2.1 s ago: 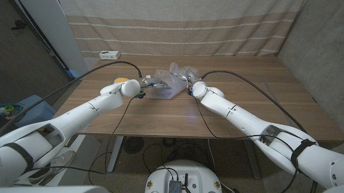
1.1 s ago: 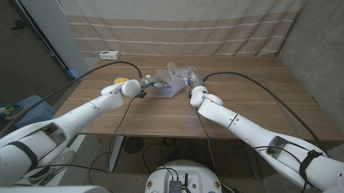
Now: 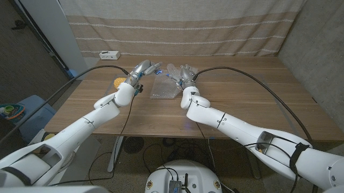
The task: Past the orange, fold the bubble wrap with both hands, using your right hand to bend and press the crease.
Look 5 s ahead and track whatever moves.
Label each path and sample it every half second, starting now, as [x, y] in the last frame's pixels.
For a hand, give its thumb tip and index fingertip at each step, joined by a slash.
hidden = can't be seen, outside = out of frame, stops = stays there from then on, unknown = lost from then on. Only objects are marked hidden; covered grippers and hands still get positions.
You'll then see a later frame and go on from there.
clear bubble wrap sheet: [171, 82] [172, 82] [172, 82] [177, 81] [182, 80] [184, 80] [185, 80] [186, 80] [186, 82] [180, 84] [173, 85]
left robot hand: [160, 64]/[160, 72] [144, 56]/[146, 64] [137, 52]/[140, 60] [136, 51]/[139, 59] [140, 53]/[143, 61] [144, 55]/[147, 63] [148, 55]/[150, 64] [150, 55]/[151, 64] [152, 57]/[154, 65] [156, 64]/[158, 70] [159, 80]/[164, 80]
right robot hand: [167, 75]/[182, 66] [163, 76]/[178, 65] [158, 74]/[169, 63] [156, 78]/[163, 64] [166, 84]/[171, 67] [172, 80]/[179, 60] [175, 80]/[184, 61] [178, 83]/[187, 67] [180, 86]/[188, 72] [177, 88]/[182, 75] [177, 79]/[179, 68]

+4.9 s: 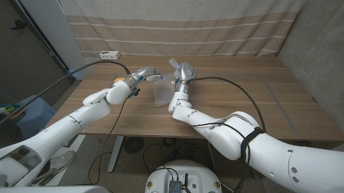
clear bubble wrap sheet: [172, 85] [179, 82] [183, 80] [183, 80] [183, 79] [184, 77] [182, 77] [179, 79] [179, 80] [179, 82] [180, 83]
left robot hand: [159, 78]/[163, 78] [161, 88]/[166, 88] [163, 94]/[169, 93] [166, 94]/[173, 91] [169, 94]/[177, 89] [170, 94]/[179, 88] [170, 94]/[179, 88] [170, 94]/[178, 88] [169, 93]/[176, 87] [168, 91]/[174, 86] [165, 87]/[171, 82]
right robot hand: [175, 80]/[177, 70] [185, 71]/[189, 63] [192, 65]/[196, 59] [192, 64]/[196, 57] [193, 63]/[197, 56] [197, 58]/[201, 52] [186, 60]/[187, 54] [180, 69]/[180, 62] [178, 72]/[180, 66] [177, 76]/[181, 70] [176, 79]/[181, 73]

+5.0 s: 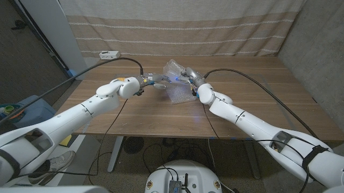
left robot hand: [165, 87]/[171, 82] [161, 74]/[165, 70] [158, 59]/[161, 54] [159, 53]/[161, 47] [164, 55]/[167, 49] [174, 60]/[177, 57] [179, 68]/[181, 69] [179, 74]/[177, 78] [177, 78]/[177, 80] [178, 76]/[181, 77] [178, 75]/[182, 75]
right robot hand: [176, 79]/[181, 73] [177, 81]/[181, 75] [174, 83]/[181, 78] [171, 83]/[182, 79] [171, 81]/[180, 80] [171, 86]/[178, 84] [172, 91]/[178, 86] [172, 90]/[178, 85] [175, 85]/[178, 79] [180, 72]/[180, 68] [184, 71]/[184, 68]

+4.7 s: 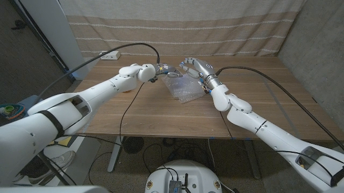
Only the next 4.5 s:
left robot hand: [178, 76]/[182, 76] [178, 75]/[182, 75] [178, 74]/[182, 74] [177, 71]/[181, 69] [174, 57]/[177, 51] [170, 50]/[171, 45] [164, 50]/[165, 45] [158, 50]/[160, 45] [154, 53]/[156, 47] [151, 58]/[153, 49]
right robot hand: [182, 66]/[181, 63] [185, 74]/[186, 71] [189, 82]/[190, 79] [192, 88]/[194, 85] [192, 88]/[194, 84] [191, 85]/[190, 82] [189, 72]/[189, 70] [192, 64]/[191, 60] [196, 61]/[194, 55] [199, 61]/[198, 51]

